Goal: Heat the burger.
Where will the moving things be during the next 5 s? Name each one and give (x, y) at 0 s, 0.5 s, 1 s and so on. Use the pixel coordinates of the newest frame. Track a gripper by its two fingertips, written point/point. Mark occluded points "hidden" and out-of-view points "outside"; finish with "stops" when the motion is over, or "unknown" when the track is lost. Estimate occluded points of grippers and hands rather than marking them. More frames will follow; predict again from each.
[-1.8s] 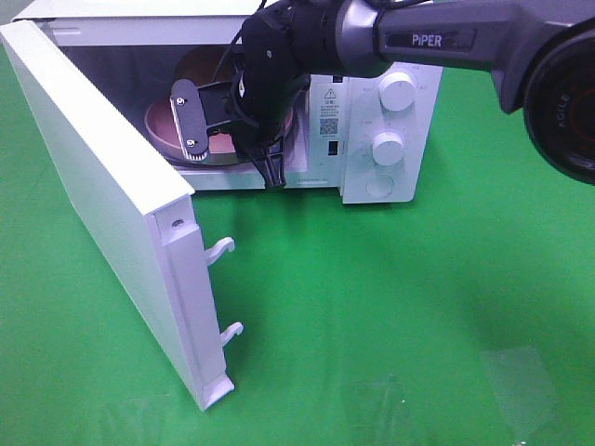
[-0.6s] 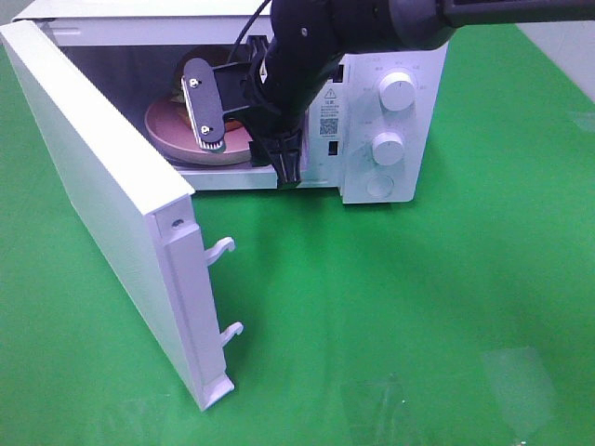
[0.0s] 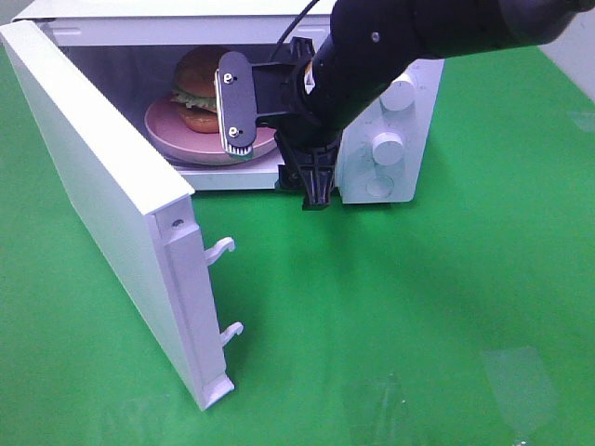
right gripper: (285, 178)/(287, 141) (337, 186)/(345, 152) (389, 193)/(403, 164) (520, 178)/(533, 141) outside outside outside outside outside outside outside

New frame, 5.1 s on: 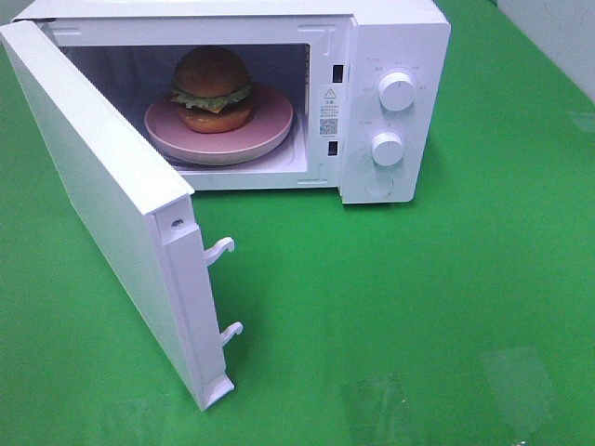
white microwave door: (115, 199) (115, 199) (115, 199) (115, 199) (115, 199) (115, 199) (115, 199) (115, 199) (115, 199) (152, 178) (192, 133)
left gripper: outside outside outside outside outside outside outside outside (20, 132)/(22, 175) (77, 128)/(75, 172) (122, 111)/(121, 151)

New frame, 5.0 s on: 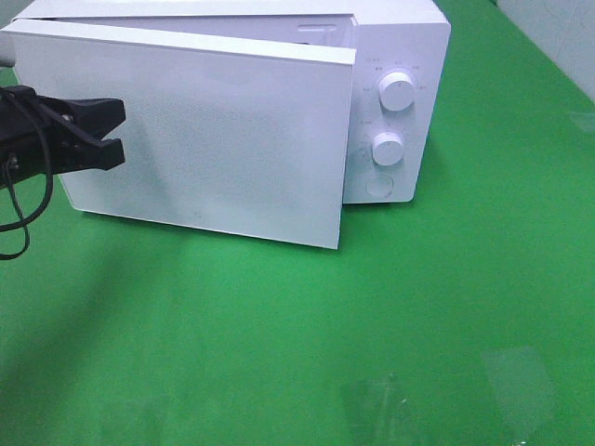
white microwave door: (192, 133) (196, 121) (195, 117) stops
left gripper: (122, 111)/(121, 151) (179, 101)/(187, 141) (244, 97)/(256, 135) (291, 90)/(305, 127) (331, 91)/(351, 124) (348, 110)/(371, 137) (368, 172)/(369, 205) (299, 214)/(278, 260) (177, 231)/(108, 247) (103, 241)/(6, 239) outside

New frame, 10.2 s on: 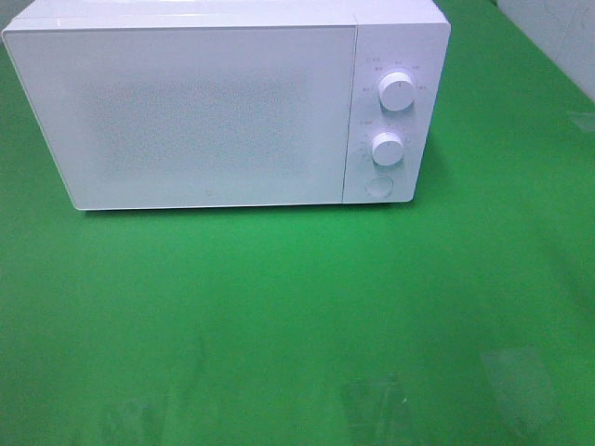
right gripper: outside outside (522, 149)/(579, 165) (446, 160)/(514, 170) (386, 149)/(453, 154) (355, 153)/(423, 155) (354, 142)/(418, 144) (349, 146)/(414, 147) (349, 148)/(413, 148) (354, 146)/(411, 144) (373, 143)/(401, 148)

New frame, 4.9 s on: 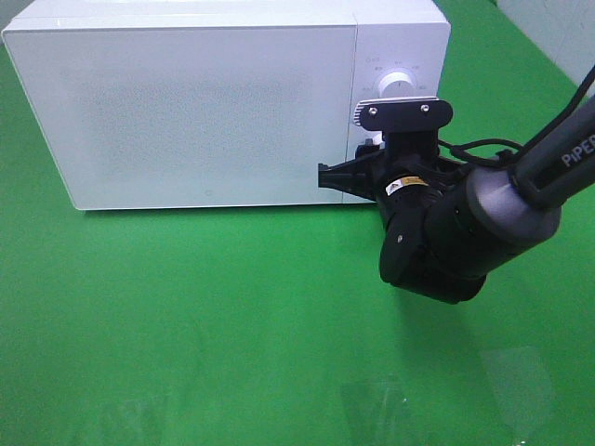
right gripper: (370, 145)/(403, 146) (383, 136)/(396, 159) (389, 134)/(386, 164) (389, 134)/(386, 164) (389, 134)/(386, 164) (351, 112)/(348, 173) (351, 111)/(348, 177) (377, 131)/(365, 185) (411, 151)/(389, 195) (488, 176)/(455, 213) (593, 218)/(572, 234)

